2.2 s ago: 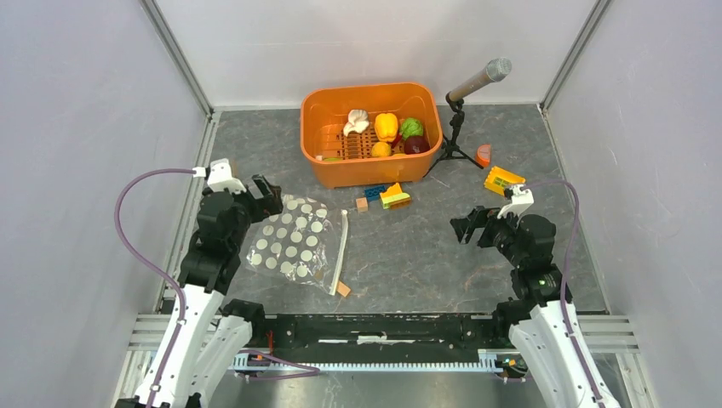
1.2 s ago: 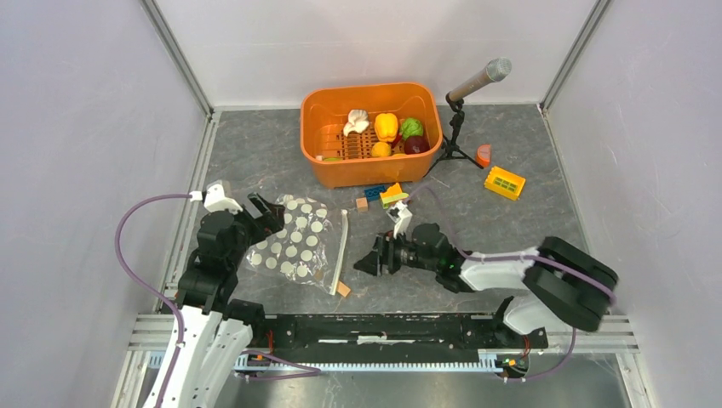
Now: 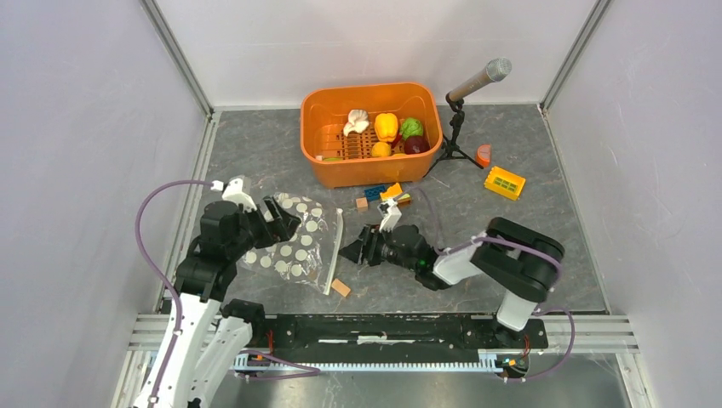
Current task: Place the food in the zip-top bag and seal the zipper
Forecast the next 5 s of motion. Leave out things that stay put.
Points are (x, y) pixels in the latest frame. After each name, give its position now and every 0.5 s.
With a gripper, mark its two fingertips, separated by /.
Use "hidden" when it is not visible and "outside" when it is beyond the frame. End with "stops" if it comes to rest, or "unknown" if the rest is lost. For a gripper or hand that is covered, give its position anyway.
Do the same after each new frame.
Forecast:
clear polka-dot zip-top bag: (292, 241) (293, 240) (293, 240) (293, 239) (295, 239) (298, 238) (301, 237) (305, 236) stops
robot's left gripper: (274, 226)/(299, 220) (313, 234)/(340, 242) (321, 243)/(345, 256) (321, 246)/(337, 255) (321, 241)/(334, 246) (309, 246)/(320, 249) (316, 245)/(336, 250) (323, 244)/(349, 251) (295, 237)/(328, 236) (279, 236)/(313, 232) (277, 238)/(310, 233)
robot's right gripper: (339, 250)/(351, 248) (401, 233)/(418, 235) (438, 230)/(455, 236) (437, 237)/(455, 242) (435, 240)/(452, 245) (434, 240)/(452, 245) (434, 240)/(451, 245) (431, 238)/(443, 241) (383, 254)/(395, 251) (339, 253)/(351, 253) (336, 255)/(348, 257)

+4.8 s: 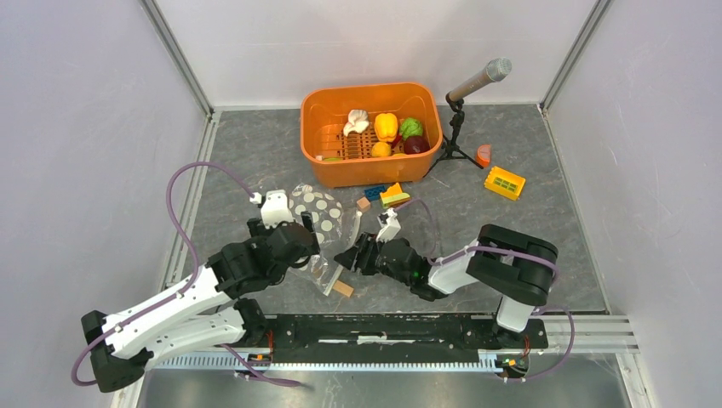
clear polka-dot zip-top bag: (309, 237) (307, 235) (304, 234) (297, 231) (292, 229) (317, 223) (350, 216) (361, 216) stops
robot's left gripper: (278, 237)/(312, 232) (276, 238)/(310, 233) (278, 239)/(312, 235) (280, 240)/(315, 236) (282, 241)/(316, 237) (287, 242)/(319, 243) (351, 238)/(380, 255) (355, 239)/(384, 258) (342, 236)/(371, 249) (351, 237)/(382, 251) (343, 228)/(370, 238)
robot's right gripper: (336, 256)/(347, 257) (334, 252)/(344, 254) (332, 249)/(342, 252) (328, 243)/(336, 246) (325, 241)/(330, 243) (336, 233)/(336, 233) (382, 227)/(382, 227) (384, 223)/(384, 223) (379, 222)/(379, 222) stops

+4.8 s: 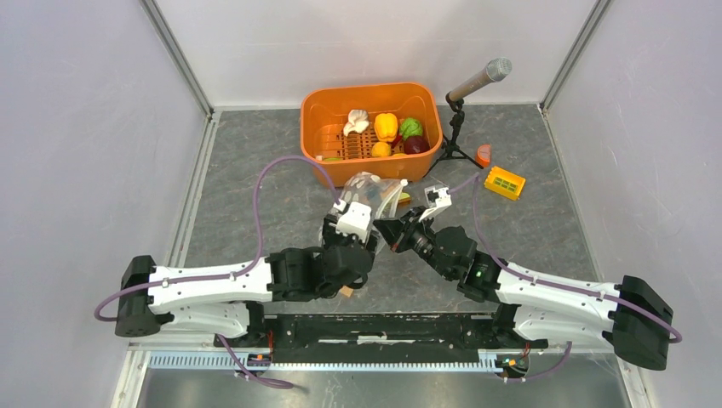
clear polka-dot zip-top bag: (362, 211) (367, 214) (369, 216) (367, 216) (366, 219) (365, 222) (363, 225) (349, 223) (321, 219) (305, 222) (298, 225)
robot's left gripper: (344, 230)/(371, 240) (347, 230)/(372, 240) (356, 232)/(356, 232) (350, 230)/(350, 230) (347, 234)/(347, 234) (343, 228)/(362, 235) (342, 226)/(342, 226) (327, 228)/(327, 228) (298, 225)/(298, 225) (286, 227)/(286, 227) (284, 226)/(284, 226)
robot's right gripper: (375, 220)/(375, 220) (372, 219)/(372, 219) (368, 219)/(374, 218) (388, 221)/(404, 216) (374, 228)/(387, 225) (377, 233)/(377, 233) (384, 242)/(384, 242) (385, 236)/(385, 236) (345, 230)/(353, 224) (356, 176)/(371, 166) (360, 150)/(378, 142)

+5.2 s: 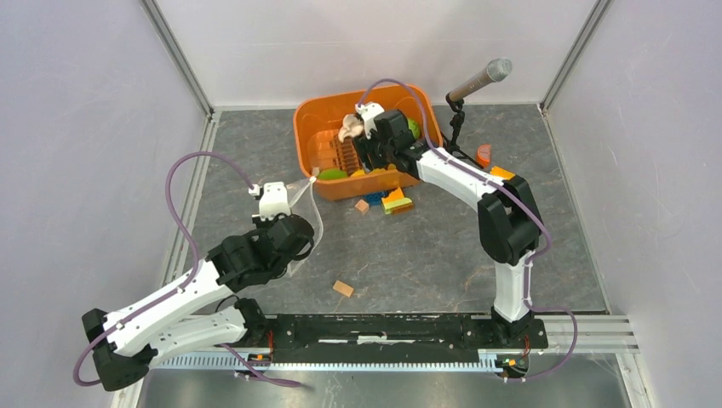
clear polka-dot zip-top bag: (296, 225) (289, 225) (287, 225) (289, 226) (291, 229) (294, 230) (300, 234) (296, 238) stops
orange plastic basket: (367, 141) (361, 180) stops
yellow bell pepper: hidden (361, 170) (362, 171) (361, 172) (360, 169) (364, 170) (325, 216) (314, 221) (305, 223) (301, 234) (293, 276)
round green cabbage: (410, 130) hidden hidden hidden hidden (385, 156) stops
white garlic bulb: (351, 127) (335, 173) stops
small green cucumber: (332, 175) (346, 226) (346, 227) (346, 227) (346, 227) (346, 227) hidden hidden hidden hidden (346, 227)
long yellow fruit: (368, 174) (378, 209) (378, 210) (378, 210) (378, 210) (378, 210) hidden hidden (378, 210) stops
small tan cube: (362, 206) (376, 243) (376, 243) (376, 243) (376, 243) (376, 243) (376, 243) hidden hidden hidden (376, 243)
blue toy brick: (375, 197) (390, 232) (390, 232) (390, 232) (390, 232) (390, 232) (390, 232) hidden hidden hidden hidden
orange and green toy brick stack: (397, 202) (414, 226) (414, 227) (414, 227) (414, 227) (414, 227) hidden hidden hidden hidden hidden
robot's left gripper: (283, 226)/(283, 226) (275, 225)/(275, 225) (273, 225)/(273, 225) (281, 228)/(281, 228) (287, 230)/(287, 230) (291, 233)/(291, 233) (304, 235)/(304, 235) (297, 234)/(297, 234) (296, 230)/(297, 230) (289, 230)/(290, 230) (282, 230)/(283, 230)
robot's right gripper: (361, 163)/(378, 153) (367, 201)/(384, 187) (345, 168)/(366, 152) (355, 180)/(377, 163) (359, 174)/(372, 164) (362, 176)/(376, 166) (325, 227)/(332, 211) (317, 243)/(324, 225) (309, 227)/(323, 208) (310, 248)/(326, 216) (326, 235)/(345, 212)

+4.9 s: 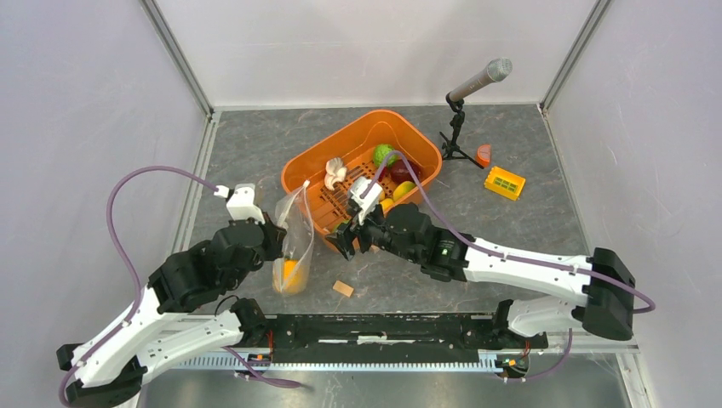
round green cabbage: (385, 156) hidden hidden hidden hidden (373, 160) (368, 175) (340, 217) (325, 230) (316, 234) (292, 267)
robot's left gripper: (282, 230)/(284, 230) (280, 234)/(282, 233) (285, 232)/(287, 232) (288, 232)/(289, 232) (293, 235)/(293, 235) (293, 237)/(294, 237) (314, 241)/(314, 241) (318, 243)/(318, 243) (306, 241)/(306, 241) (295, 238)/(295, 238) (271, 241)/(271, 241)
robot's right gripper: (326, 235)/(345, 211) (349, 177)/(377, 160) (370, 164)/(396, 152) (379, 158)/(397, 151) (373, 157)/(390, 150) (366, 162)/(384, 154) (368, 181)/(382, 167) (336, 237)/(341, 214) (325, 244)/(332, 222) (320, 243)/(328, 219) (306, 256)/(312, 225)

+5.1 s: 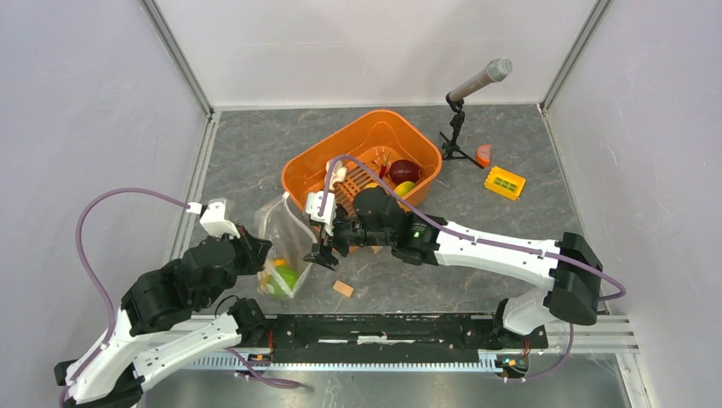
white garlic bulb: (335, 174) (335, 174) (335, 174) (336, 171) (343, 163) (343, 170) (325, 212) (310, 244) (304, 239) (297, 251) (296, 251)
robot's left gripper: (269, 242)/(269, 242) (268, 240)/(269, 240) (271, 241)/(271, 241) (273, 241)/(273, 241) (274, 242)/(275, 242) (277, 242)/(277, 242) (285, 239)/(285, 239) (286, 240)/(287, 240) (287, 238)/(287, 238) (284, 238)/(284, 238) (280, 238)/(280, 238)
robot's right gripper: (304, 257)/(310, 224) (327, 196)/(347, 170) (321, 171)/(345, 157) (332, 174)/(345, 167) (347, 165)/(347, 165) (354, 153)/(354, 153) (325, 199)/(325, 199) (313, 241)/(313, 240) (306, 236)/(312, 221) (315, 228)/(327, 200) (374, 161)/(399, 150)

